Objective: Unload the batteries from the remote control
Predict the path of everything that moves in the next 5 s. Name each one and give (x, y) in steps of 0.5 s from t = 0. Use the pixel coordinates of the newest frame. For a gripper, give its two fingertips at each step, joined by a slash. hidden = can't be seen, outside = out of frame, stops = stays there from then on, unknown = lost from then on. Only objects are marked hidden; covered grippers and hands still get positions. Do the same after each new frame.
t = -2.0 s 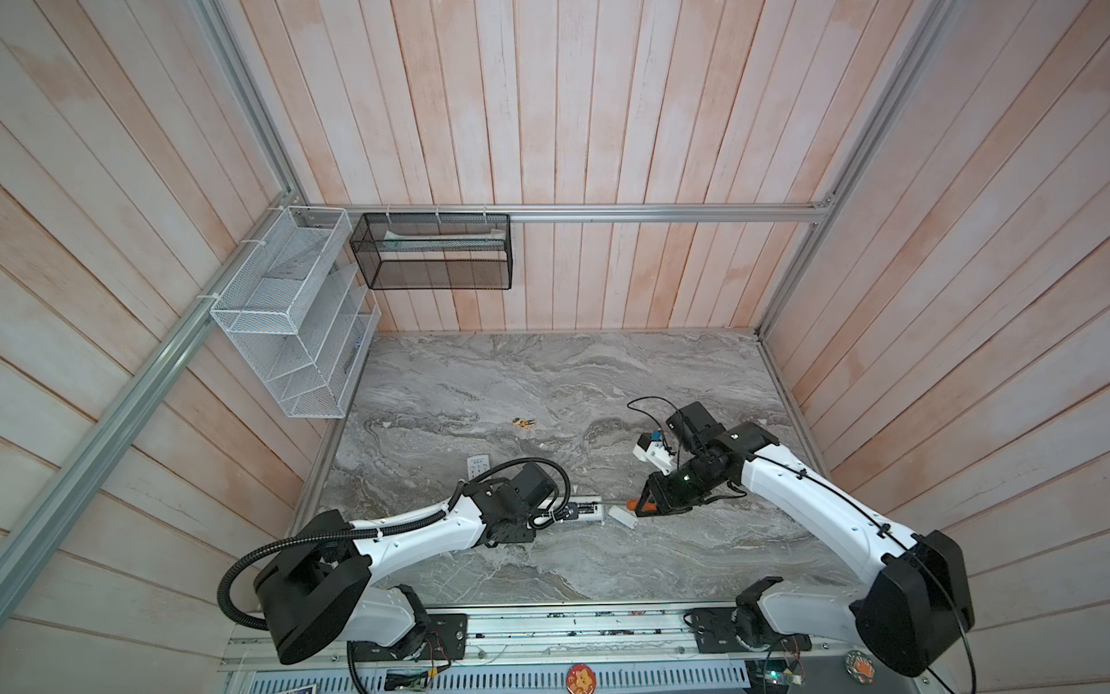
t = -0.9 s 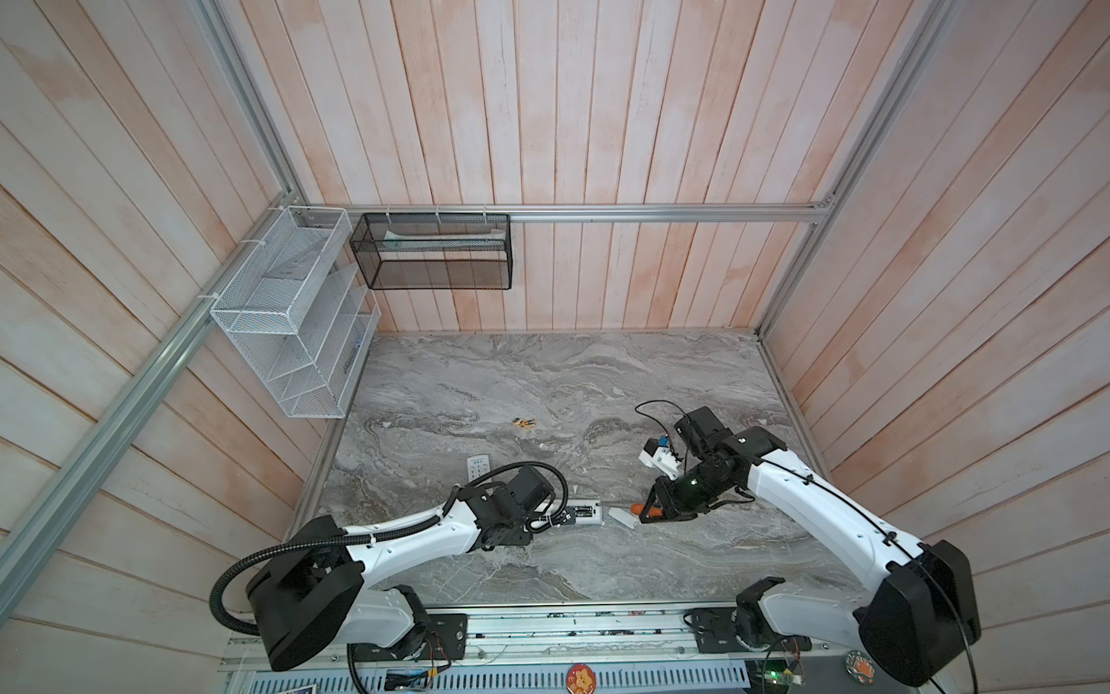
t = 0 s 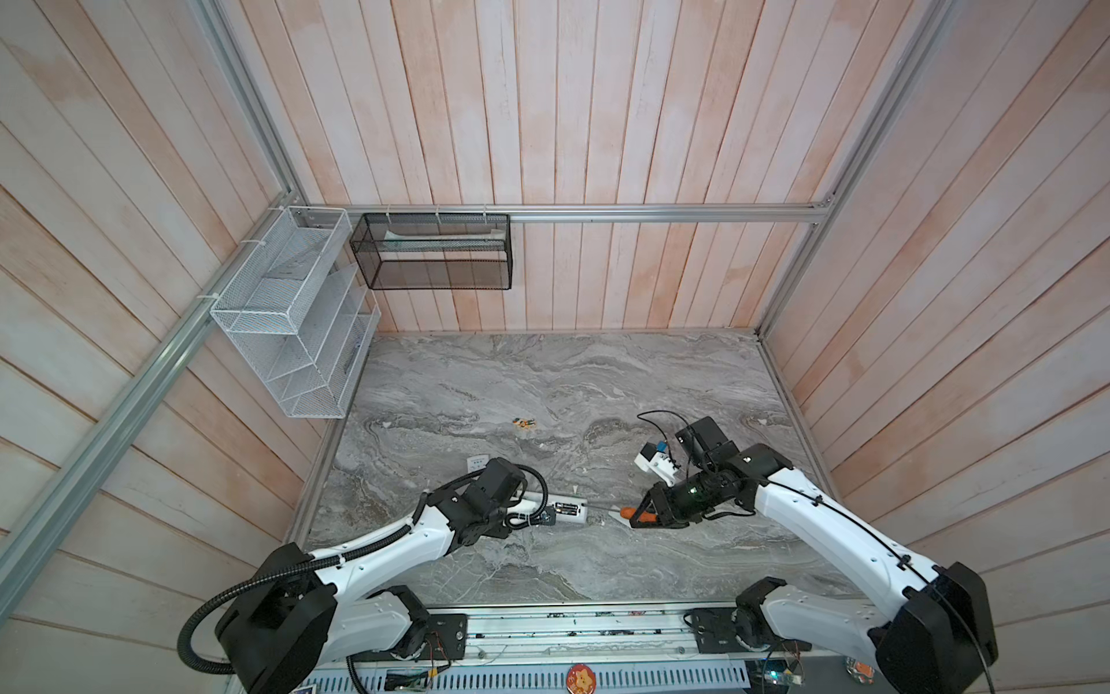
orange-handled screwdriver: (623, 512) (617, 518) (617, 521) (617, 523) (611, 524) (612, 522) (614, 526) (617, 533) (617, 535) (616, 536) (604, 536)
robot's right gripper: (631, 524)/(639, 524) (628, 530)/(635, 530) (628, 533)/(635, 533) (627, 533)/(634, 534) (622, 534)/(629, 533) (623, 535)/(630, 534) (626, 539)/(633, 538) (628, 546)/(636, 547) (626, 546)/(634, 547) (624, 548)/(631, 548) (616, 550)/(621, 550)

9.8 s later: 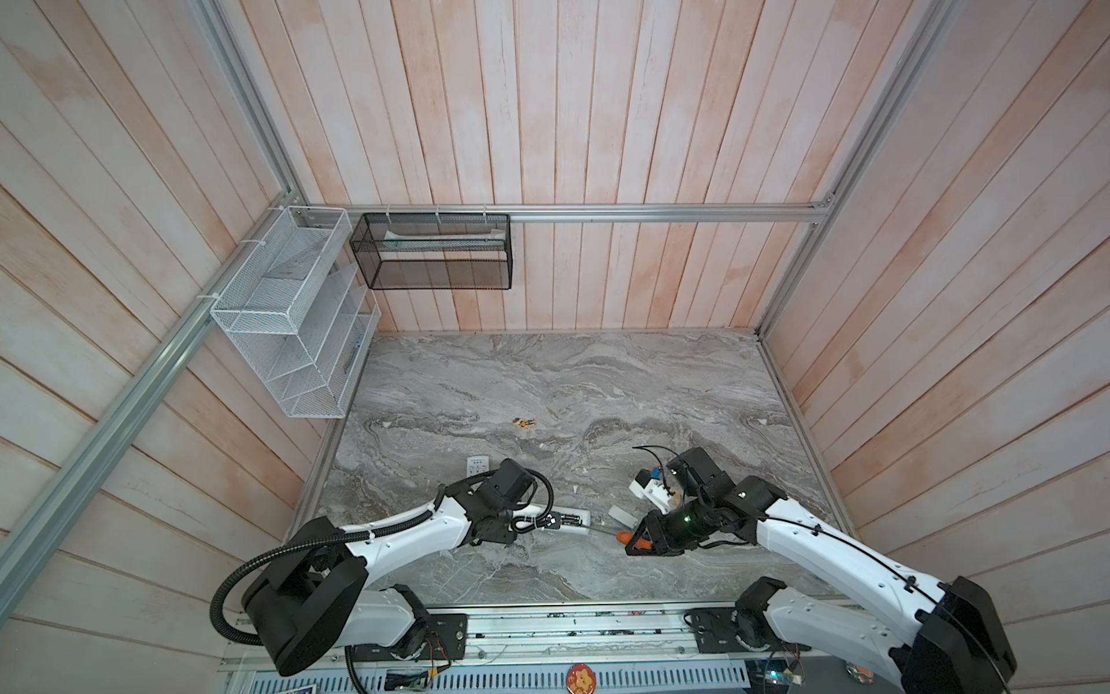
white remote with label: (548, 519) (546, 516) (548, 513) (555, 509) (560, 505) (558, 503) (558, 502) (565, 503) (575, 505) stops
orange-handled screwdriver: (619, 536) (616, 534) (615, 526) (616, 515) (618, 505) (619, 510) (621, 514) (620, 514) (624, 517) (626, 514) (636, 512)
black battery: (571, 520) (568, 518) (571, 514) (577, 508) (583, 503) (581, 501) (580, 500) (589, 506) (596, 557) (625, 596) (652, 631)
robot's left gripper: (513, 502)/(510, 525) (512, 502)/(510, 525) (513, 502)/(511, 525) (515, 504)/(512, 526) (526, 489)/(527, 512) (519, 491)/(520, 513) (521, 490)/(522, 512) (532, 497)/(533, 519) (540, 502)/(545, 523) (544, 508)/(551, 528) (546, 511)/(554, 530)
robot's right gripper: (627, 551)/(635, 551) (624, 549)/(631, 550) (609, 532)/(615, 533) (601, 515)/(607, 515) (626, 518)/(633, 518) (629, 525)/(637, 525) (628, 526)/(636, 527) (623, 527)/(631, 529) (630, 530)/(637, 533) (629, 529)/(635, 533) (638, 523)/(645, 527)

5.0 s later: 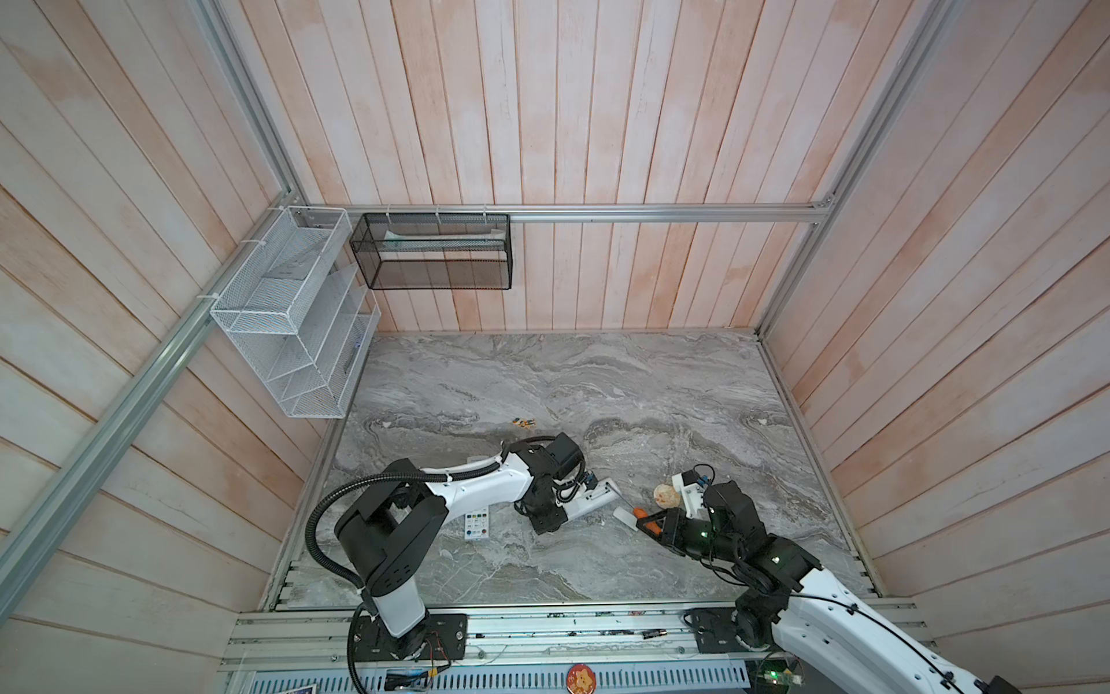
orange-handled screwdriver: (636, 512) (647, 460) (638, 449) (621, 444) (596, 433) (573, 426) (567, 424) (569, 427) (571, 434) (574, 441) (595, 442)
black battery: (654, 633) (650, 625) (641, 614) stops
robot's left gripper: (546, 510)/(554, 530) (542, 503)/(556, 536) (512, 419)/(547, 449) (451, 426)/(490, 418) (490, 458)/(514, 436) (541, 430)/(549, 403) (556, 405)/(556, 405) (557, 405)/(557, 405) (566, 404)/(566, 404) (572, 412)/(573, 412) (573, 416)/(579, 411)
robot's right gripper: (639, 521)/(645, 525) (649, 471)/(656, 474) (640, 456)/(648, 459) (624, 457)/(631, 458) (603, 449)/(609, 449) (574, 437)/(579, 436) (570, 439)/(575, 437) (582, 442)/(599, 439) (580, 458)/(598, 450) (572, 458)/(579, 456) (577, 460)/(583, 458)

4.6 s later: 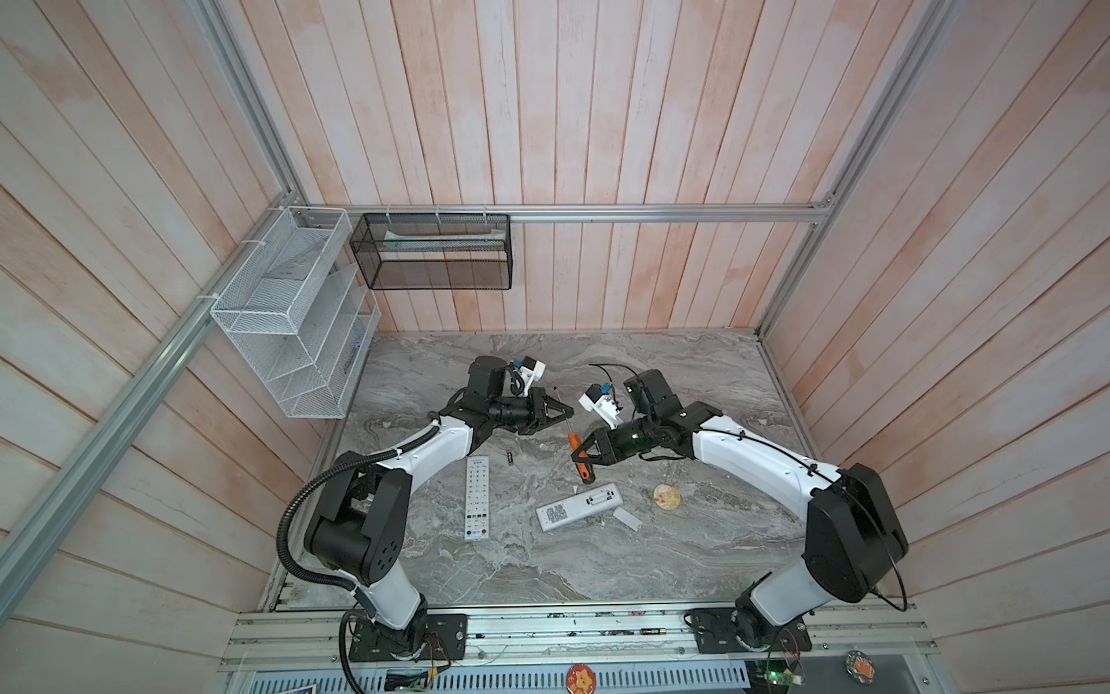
orange-handled screwdriver: (574, 442) (600, 441) (621, 442) stops
white remote with grey buttons: (477, 498) (477, 498) (477, 498) (477, 498) (477, 498) (477, 498) (486, 487) (531, 432) (539, 441) (548, 442) (549, 438)
robot's left gripper: (572, 413)/(573, 412) (569, 416)/(584, 404) (511, 420)/(542, 409) (471, 458)/(510, 448) (458, 470)/(499, 461) (462, 486)/(491, 483) (474, 479)/(494, 476) (528, 417)/(535, 410) (546, 422)/(548, 417) (556, 426)/(557, 421) (557, 420)/(558, 415)
robot's right gripper: (573, 458)/(578, 456) (582, 460)/(589, 459) (619, 462)/(628, 462) (622, 466)/(634, 465) (620, 433)/(639, 432) (620, 422)/(639, 421) (615, 421)/(632, 420) (602, 426)/(612, 424) (585, 445)/(596, 434) (562, 446)/(572, 436) (545, 447)/(553, 441)

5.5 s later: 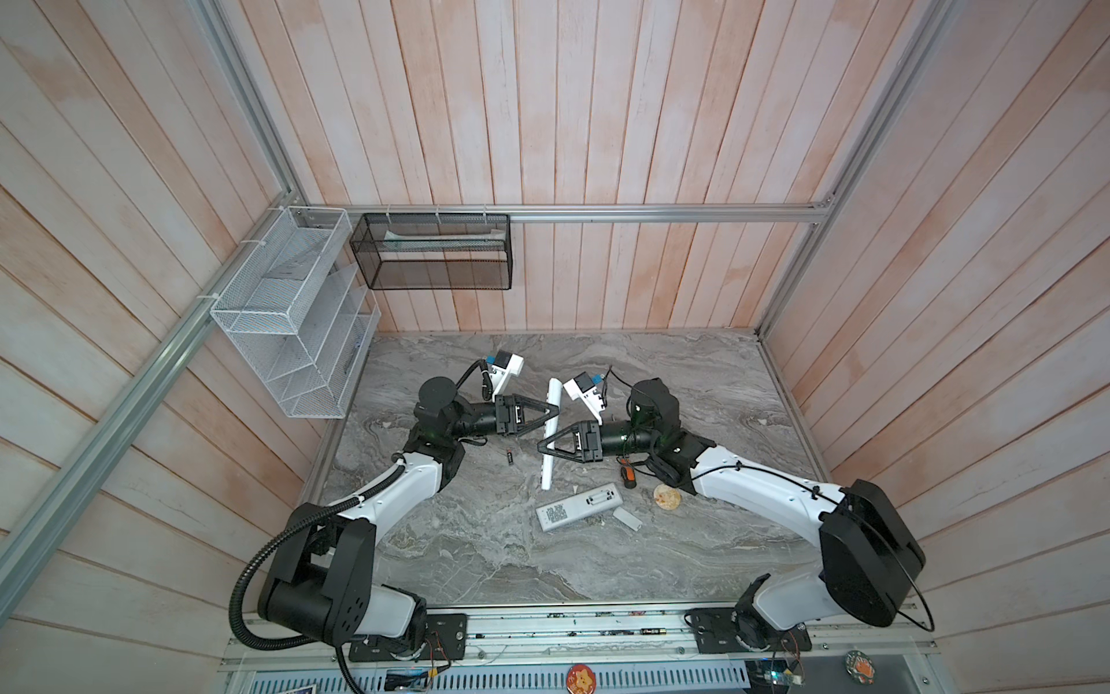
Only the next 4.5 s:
white remote with grey buttons: (550, 434) (560, 435) (575, 433) (582, 432) (602, 420) (600, 423) (598, 426) (565, 417) (543, 434) (537, 458)
robot's left gripper: (557, 413)/(558, 410) (538, 410)/(540, 401) (526, 423)/(533, 417) (544, 439)/(560, 440) (560, 454)/(585, 466) (569, 436)/(589, 445) (581, 439)/(587, 441) (552, 425)/(557, 427) (527, 445)/(532, 444) (526, 460)/(531, 459)
robot's right gripper: (538, 447)/(541, 447) (544, 446)/(554, 442) (571, 460)/(584, 448) (584, 444)/(598, 447) (586, 421)/(592, 436) (586, 419)/(588, 436) (585, 419)/(587, 436) (592, 417)/(604, 441) (593, 438)/(623, 441) (572, 456)/(604, 458)

